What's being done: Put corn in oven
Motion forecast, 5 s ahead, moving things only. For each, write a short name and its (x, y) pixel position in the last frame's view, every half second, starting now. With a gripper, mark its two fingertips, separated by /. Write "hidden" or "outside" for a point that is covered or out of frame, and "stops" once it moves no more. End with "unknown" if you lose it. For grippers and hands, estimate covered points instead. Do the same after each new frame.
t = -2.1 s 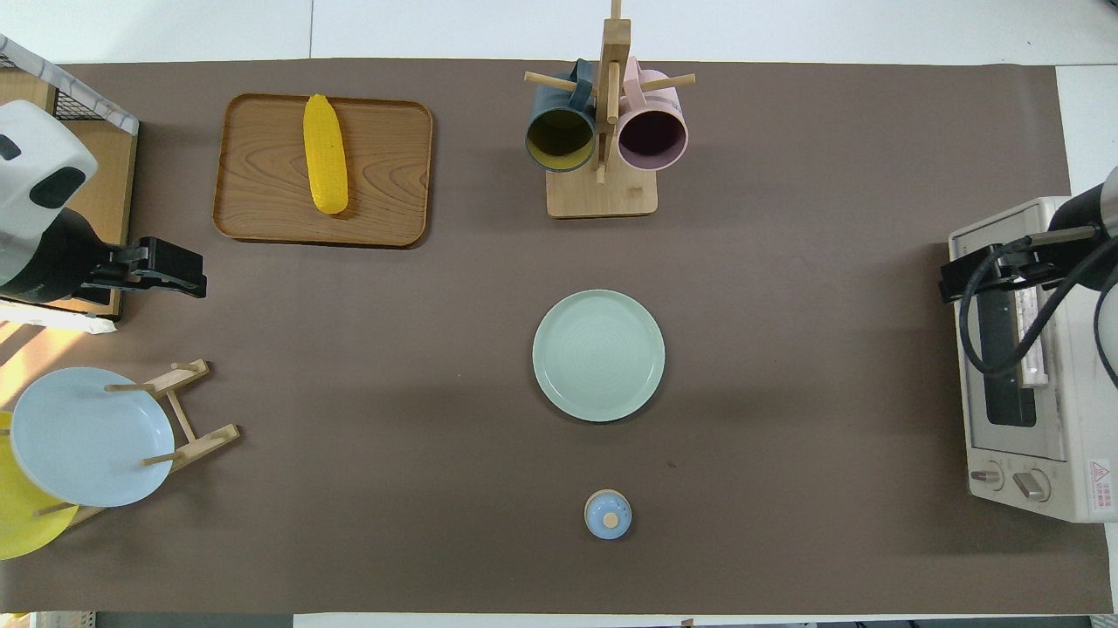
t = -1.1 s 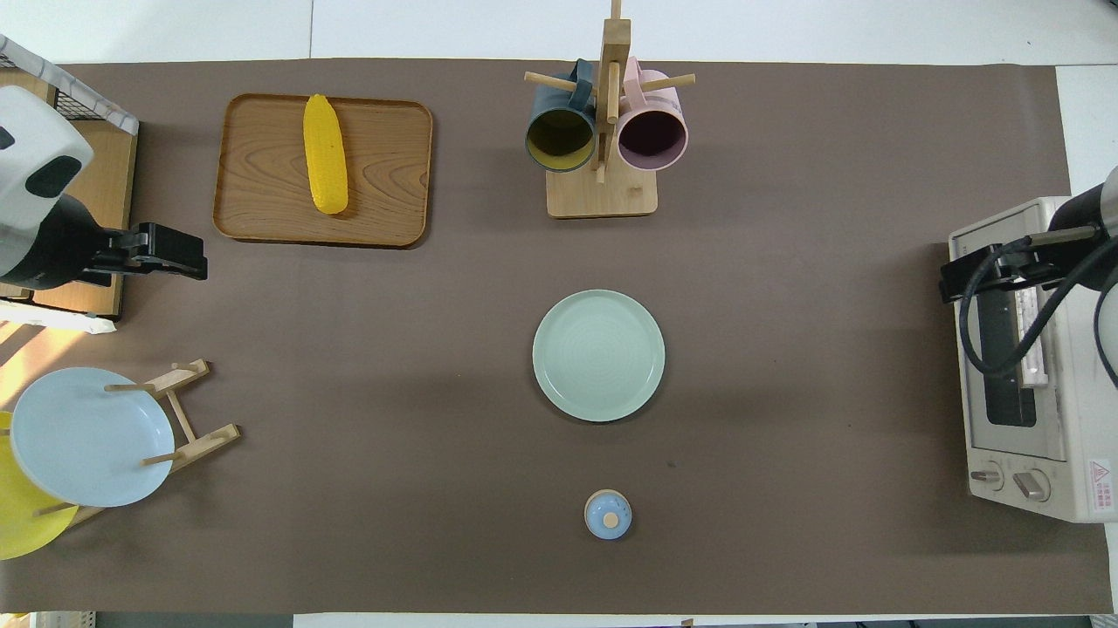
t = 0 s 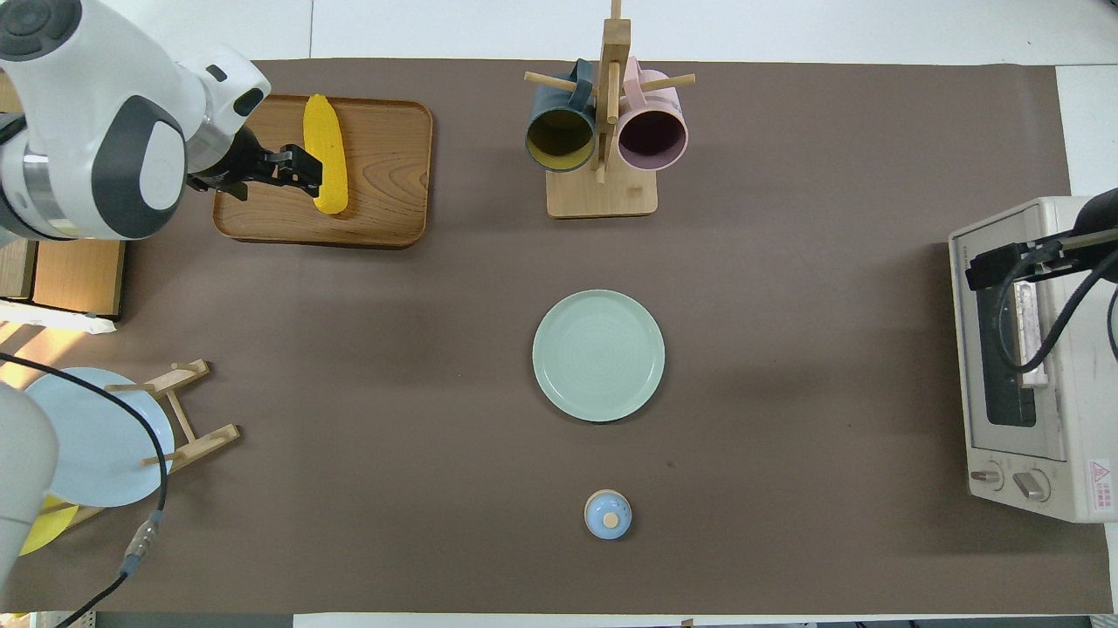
yellow corn cob: (325, 153) (325, 153) (325, 153) (325, 153) (327, 153) (312, 151) (387, 210) (557, 335) (587, 355) stops
toaster oven door with glass window: (1008, 331) (1008, 331) (1008, 331) (1008, 331) (1008, 331) (992, 333) (982, 335) (996, 333) stops
robot's left gripper: (305, 186)/(238, 190) (348, 161)/(287, 162) (352, 162)/(293, 161) (347, 166)/(296, 163) (344, 161)/(311, 161) (338, 163)/(299, 169) (480, 267)/(439, 275) (588, 342)/(549, 348) (620, 357)/(585, 362) (618, 352)/(582, 358) (608, 336)/(544, 345)
robot's right gripper: (1058, 260)/(975, 276) (1015, 299)/(1003, 301) (1028, 308)/(1027, 308) (1033, 316)/(1033, 316) (1033, 319)/(1032, 319) (998, 319)/(998, 319) (926, 320)/(926, 320) (923, 322)/(922, 322) (980, 303)/(980, 303) (1041, 316)/(1040, 316) (1026, 322)/(1026, 322)

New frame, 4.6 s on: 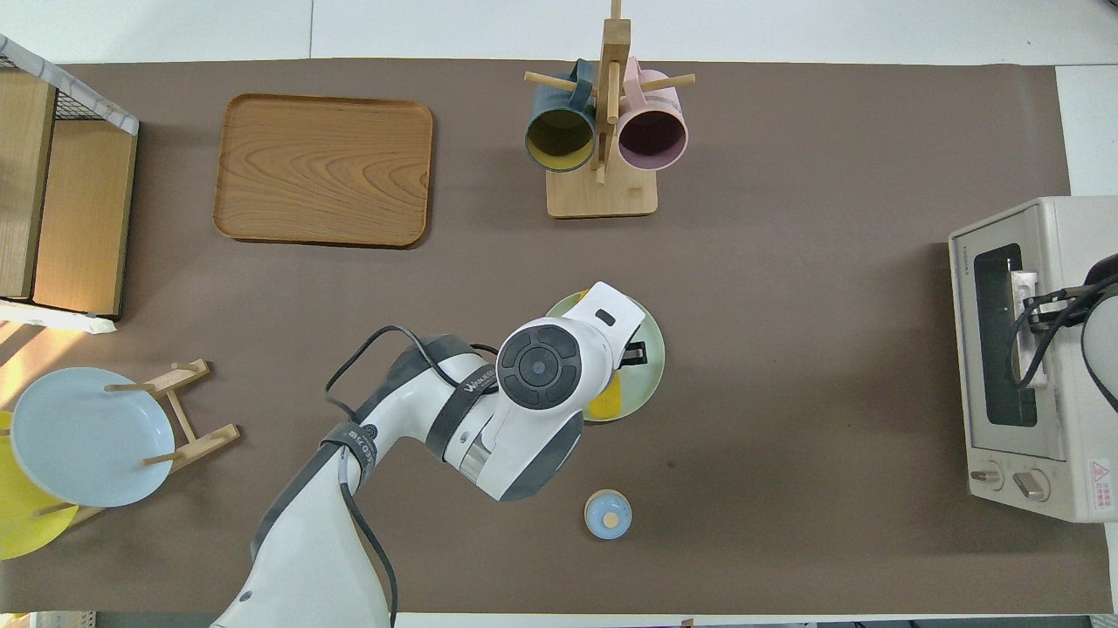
yellow corn cob: (594, 356) (592, 356) (592, 356) (592, 356) (592, 356) (592, 356) (592, 356) hidden (592, 356) (632, 338) (679, 318)
light green plate: (597, 354) (597, 354) (597, 354) (597, 354) (597, 354) (597, 354) (597, 354) (597, 354) (597, 354) (626, 340) (660, 325)
toaster oven door with glass window: (1008, 331) (1003, 331) (966, 335) (929, 339) (908, 342) stops
robot's left gripper: (620, 350)/(575, 356) (580, 320)/(514, 329) (429, 246)/(355, 260) (262, 233)/(182, 241) (208, 265)/(118, 270) (205, 266)/(115, 271) (202, 266)/(113, 274) (210, 267)/(121, 273) (214, 270)/(126, 271) (204, 269)/(116, 271) (203, 268)/(115, 271)
robot's right gripper: (1041, 321)/(1040, 321) (996, 323)/(995, 323) (914, 329)/(913, 329) (855, 333)/(855, 333) (842, 335)/(842, 335) (759, 327)/(743, 327) (613, 327)/(592, 329) (537, 354)/(506, 359) (550, 359)/(523, 363) (545, 366)/(543, 366) (617, 327)/(615, 328)

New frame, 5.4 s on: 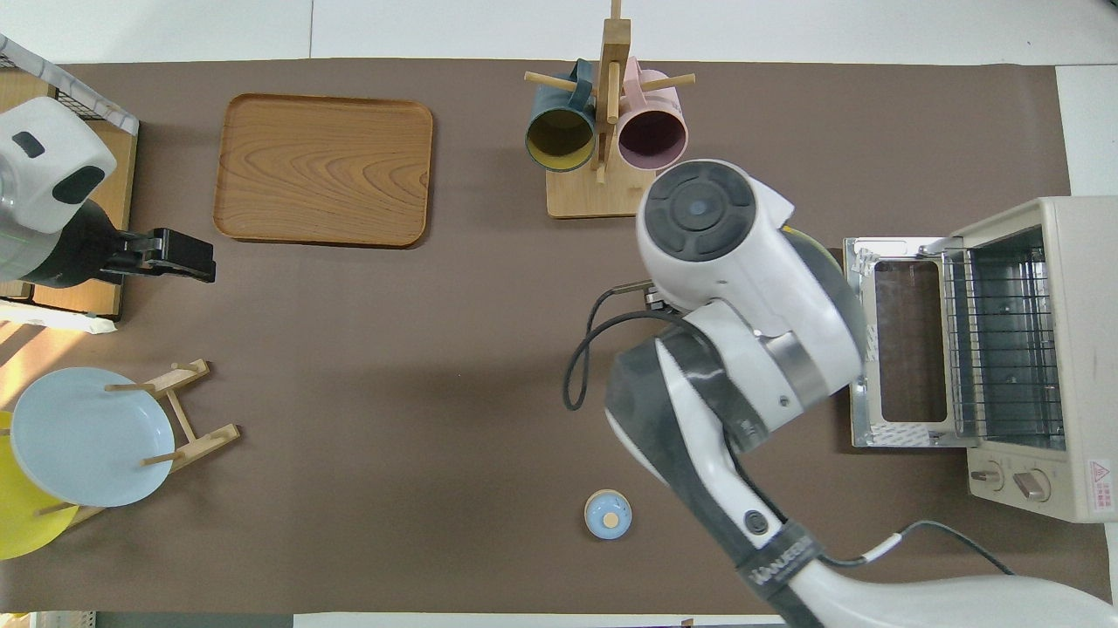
yellow corn cob: (797, 293) hidden hidden hidden hidden hidden hidden hidden (1017, 354) hidden hidden
light green plate: (779, 300) hidden hidden (994, 347) (990, 347) hidden (1034, 345) (1034, 345) (1034, 345) (1047, 345) (1060, 344)
toaster oven door with glass window: (907, 342) (907, 342) (907, 342) (907, 342) (907, 342) (907, 342) (907, 342) (907, 342) (911, 341) (959, 336) (1008, 331)
robot's right gripper: (765, 305)/(763, 305) (941, 317)/(938, 317) (947, 335)/(944, 335) (967, 329)/(936, 329) (916, 303)/(900, 303) (825, 319)/(825, 319) (833, 325)/(832, 325) (839, 332)/(838, 332) (852, 329)/(852, 329) (966, 306)/(965, 306) (1042, 301)/(1032, 303)

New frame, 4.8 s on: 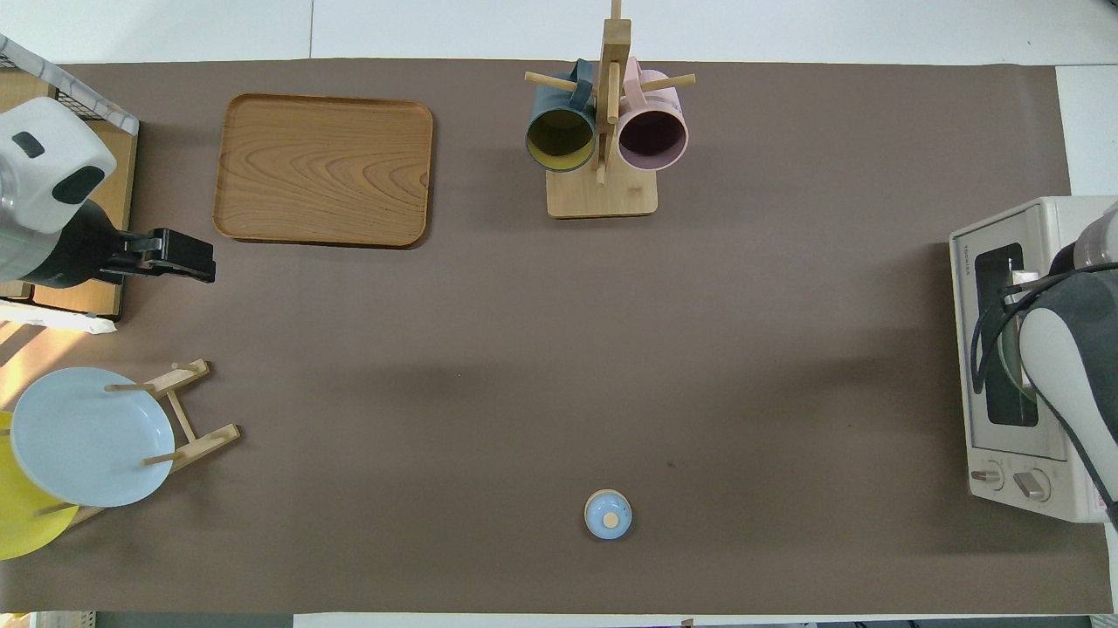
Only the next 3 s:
robot's right gripper: (1031, 303)/(1029, 304) (1051, 294)/(1004, 303) (1029, 279)/(943, 291) (1028, 281)/(941, 292) (1020, 281)/(931, 295) (1034, 282)/(942, 296) (1034, 287)/(936, 300)

